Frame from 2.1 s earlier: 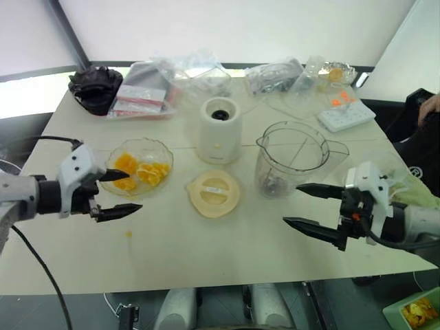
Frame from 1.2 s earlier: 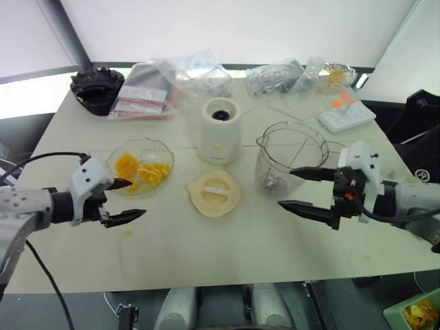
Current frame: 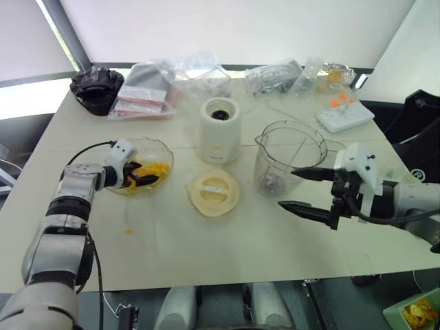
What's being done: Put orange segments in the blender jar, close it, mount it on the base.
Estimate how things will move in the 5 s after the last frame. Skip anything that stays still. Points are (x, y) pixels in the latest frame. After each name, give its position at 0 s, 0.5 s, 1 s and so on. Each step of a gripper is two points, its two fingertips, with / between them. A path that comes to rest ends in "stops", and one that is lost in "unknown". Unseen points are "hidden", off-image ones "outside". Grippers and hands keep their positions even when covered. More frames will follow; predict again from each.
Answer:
peeled orange segment: (148, 173) (148, 174) (146, 175) (144, 168) (163, 128) (246, 94) (291, 123) (303, 145) (293, 160) (282, 174) (278, 180)
left gripper: (142, 166)/(159, 178) (143, 169)/(158, 178) (143, 171)/(154, 176) (144, 165)/(151, 167) (165, 123)/(171, 126) (247, 89)/(254, 94) (290, 114)/(300, 126) (299, 128)/(308, 148) (260, 129)/(272, 152) (220, 131)/(235, 156) (200, 155)/(217, 180)
right gripper: (290, 172)/(277, 202) (287, 172)/(273, 202) (283, 174)/(269, 204) (280, 176)/(266, 206) (278, 179)/(266, 210) (284, 190)/(271, 220) (290, 192)/(273, 221) (310, 191)/(289, 215) (346, 187)/(322, 201) (382, 183)/(355, 186) (405, 180)/(376, 179)

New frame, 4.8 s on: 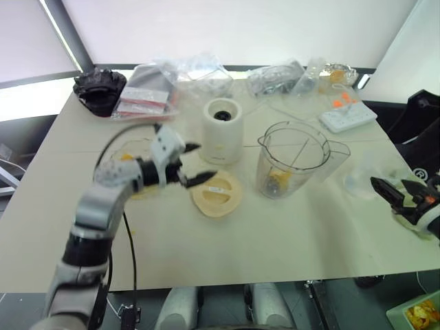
translucent measuring cup: (377, 176) (377, 176) (377, 176) (377, 176) (377, 176) (377, 176) (378, 177) (380, 176) (379, 175) (377, 169) (387, 137)
left gripper: (201, 145)/(218, 172) (197, 170)/(216, 191) (199, 172)/(218, 194) (198, 173)/(217, 195) (196, 175)/(215, 197) (195, 174)/(214, 196) (195, 174)/(214, 195) (195, 174)/(214, 195) (196, 172)/(216, 193) stops
right gripper: (401, 180)/(371, 177) (412, 180)/(383, 180) (424, 185)/(398, 186) (425, 185)/(399, 186) (420, 183)/(396, 185) (415, 180)/(397, 184) (409, 178)/(400, 180) (408, 175)/(402, 177) (406, 174)/(401, 176) (405, 171)/(399, 172) (420, 142)/(414, 144)

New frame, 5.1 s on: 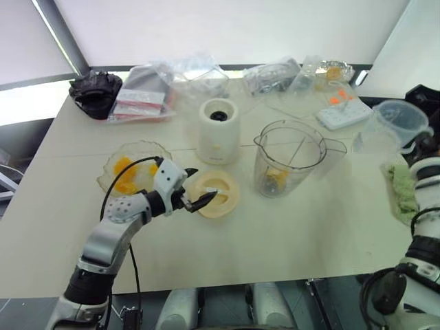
translucent measuring cup: (391, 128) (386, 98) (381, 90) (368, 100) (357, 106) (359, 108) (373, 109) (387, 111) (387, 131) (378, 149) (372, 159)
left gripper: (199, 170)/(218, 192) (206, 168)/(224, 190) (206, 167)/(223, 189) (206, 161)/(224, 183) (205, 160)/(224, 182) (205, 161)/(224, 183) (204, 162)/(223, 183) (204, 162)/(222, 184) (198, 163)/(217, 186) (193, 160)/(212, 183) (190, 160)/(209, 184)
right gripper: (425, 133)/(419, 135) (428, 93)/(421, 95) (425, 76)/(419, 78) (411, 89)/(405, 93) (399, 98)/(395, 102) (400, 101)/(396, 104) (413, 103)/(408, 106) (426, 105)/(420, 107) (423, 127)/(418, 129) (411, 147)/(405, 148) (405, 159)/(399, 160)

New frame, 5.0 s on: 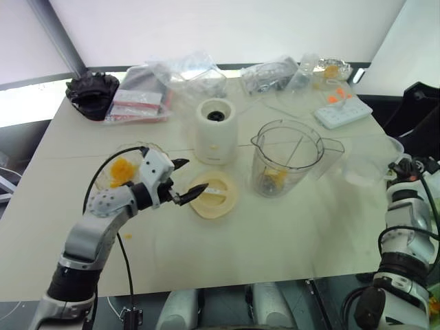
translucent measuring cup: (372, 159) (372, 167) (370, 172) (370, 174) (370, 175) (370, 175) (376, 177) stops
left gripper: (190, 160)/(209, 184) (189, 162)/(209, 185) (191, 162)/(211, 185) (194, 164)/(213, 187) (197, 166)/(215, 190) (192, 166)/(209, 190) (195, 166)/(199, 195) (210, 175)/(207, 195) (217, 184)/(215, 198) (226, 188)/(225, 201) (222, 181)/(222, 193)
right gripper: (405, 159)/(399, 160) (404, 168)/(398, 169) (401, 179)/(396, 180) (402, 186)/(393, 186) (405, 194)/(380, 186) (406, 213)/(375, 208) (386, 198)/(353, 204) (364, 193)/(336, 207) (358, 188)/(330, 204) stops

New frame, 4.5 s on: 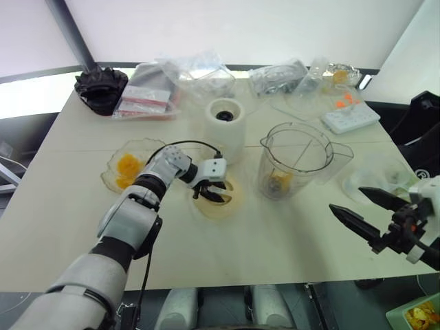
peeled orange segment: (278, 180) (278, 180) (278, 180) (278, 180) (278, 180) (278, 180) (272, 181) (262, 183) (251, 185) (243, 187) (241, 188)
beige blender lid: (219, 195) (216, 188) (213, 182) (210, 177) (208, 170) (204, 169) (203, 153) (202, 129) (201, 105) (227, 120) (247, 155)
clear blender jar: (295, 160) (295, 160) (295, 160) (295, 160) (295, 160) (295, 160) (287, 162) (273, 164) (259, 167) (248, 170) (245, 171)
left gripper: (226, 188)/(225, 201) (222, 181)/(222, 193) (217, 174)/(218, 184) (213, 168)/(217, 177) (210, 161)/(214, 170) (206, 159)/(210, 169) (205, 143)/(210, 153) (203, 118)/(209, 129) (201, 92)/(208, 105) (228, 106)/(233, 121) (252, 142)/(253, 155)
right gripper: (358, 188)/(329, 204) (358, 186)/(328, 201) (358, 185)/(327, 199) (364, 179)/(331, 190) (355, 168)/(323, 177) (350, 161)/(320, 170) (337, 160)/(312, 166) (316, 158)/(299, 163) (294, 156)/(286, 159) (284, 158)/(277, 161) (284, 159)/(277, 162)

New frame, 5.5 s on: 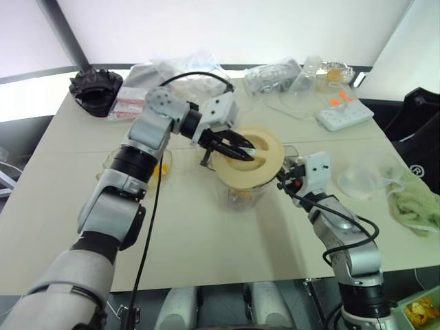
peeled orange segment: (241, 189) (241, 189) (247, 190) (247, 190) (248, 187) (256, 180) (272, 112) (236, 79) (219, 85) (217, 93) (214, 99)
beige blender lid: (247, 157) (248, 165) (256, 158) (253, 157) (251, 149) (261, 138) (285, 45) (238, 6) (216, 12) (215, 24) (215, 32)
clear blender jar: (247, 171) (247, 173) (254, 172) (253, 172) (252, 168) (261, 160) (281, 83) (239, 48) (219, 55) (217, 63) (217, 69)
left gripper: (255, 148)/(254, 159) (256, 155)/(256, 166) (263, 146)/(266, 155) (258, 138)/(267, 147) (229, 129)/(245, 142) (178, 139)/(195, 152) (177, 159)/(195, 174) (177, 170)/(197, 184) stops
right gripper: (285, 160)/(278, 164) (285, 161)/(278, 164) (293, 160)/(286, 163) (290, 158)/(283, 162) (289, 154)/(282, 157) (299, 147)/(292, 150) (325, 67)/(318, 70) (282, 28)/(275, 31) (260, 35)/(253, 38) (256, 46)/(250, 49) (256, 54)/(250, 57)

